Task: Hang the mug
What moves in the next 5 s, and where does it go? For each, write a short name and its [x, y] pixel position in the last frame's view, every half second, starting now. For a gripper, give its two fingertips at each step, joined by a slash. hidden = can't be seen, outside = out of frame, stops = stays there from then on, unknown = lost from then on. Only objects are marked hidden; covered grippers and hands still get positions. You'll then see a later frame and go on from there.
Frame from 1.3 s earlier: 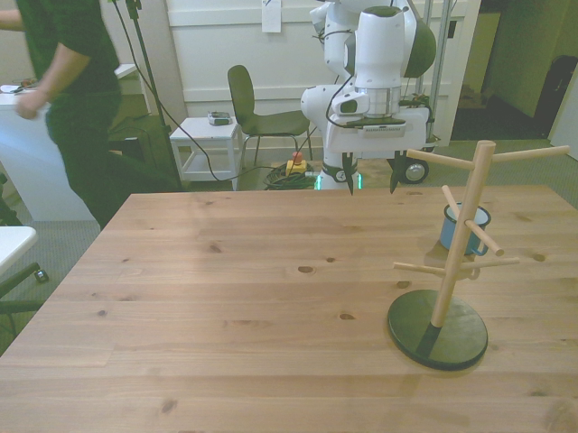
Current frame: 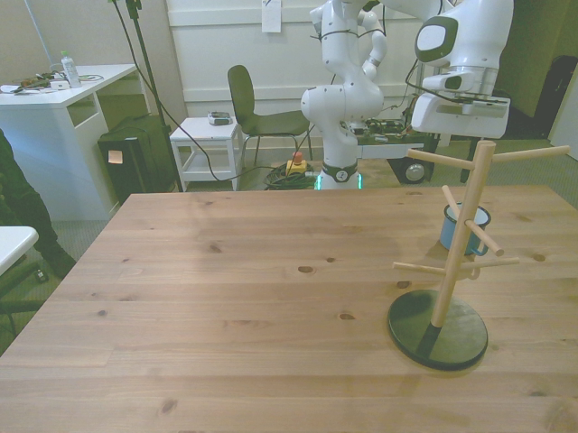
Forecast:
blue mug: [464, 229] [464, 229] [464, 229] [464, 229] [466, 229] [465, 229] [464, 203] [462, 177] [461, 152] [515, 114] [522, 112]
robot gripper: [426, 178]/[468, 182] [452, 197]/[487, 200] [468, 212]/[501, 217] [476, 223]/[509, 229] [473, 228]/[506, 234] [467, 226]/[485, 231] [470, 199]/[483, 203] [473, 173]/[482, 176] [476, 146]/[480, 148] [534, 105]/[539, 106] [544, 102]/[550, 103]

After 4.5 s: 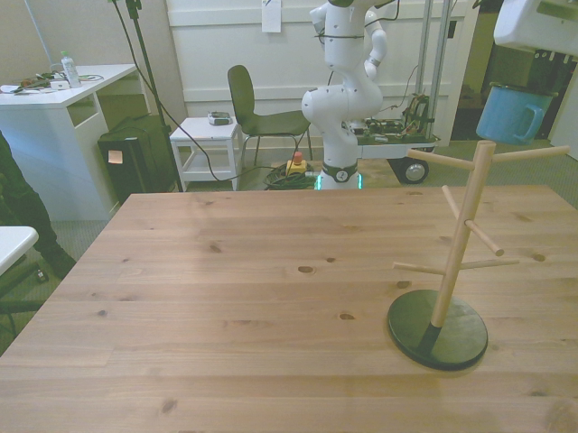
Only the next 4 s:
blue mug: [515, 114] [522, 112] [524, 118] [542, 121] [544, 124] [541, 128] [538, 137] [534, 156] [531, 174]
wooden mug tree: [457, 258] [457, 258] [458, 259] [459, 259] [459, 259] [459, 259] [460, 257] [462, 253] [464, 248]
robot gripper: [534, 105]/[539, 106] [544, 102]/[550, 103] [546, 106]/[553, 108] [564, 108]/[570, 110] [565, 111]/[572, 113] [562, 114]/[568, 116] [547, 121]/[556, 123] [516, 131]/[532, 134] [485, 142]/[507, 144]

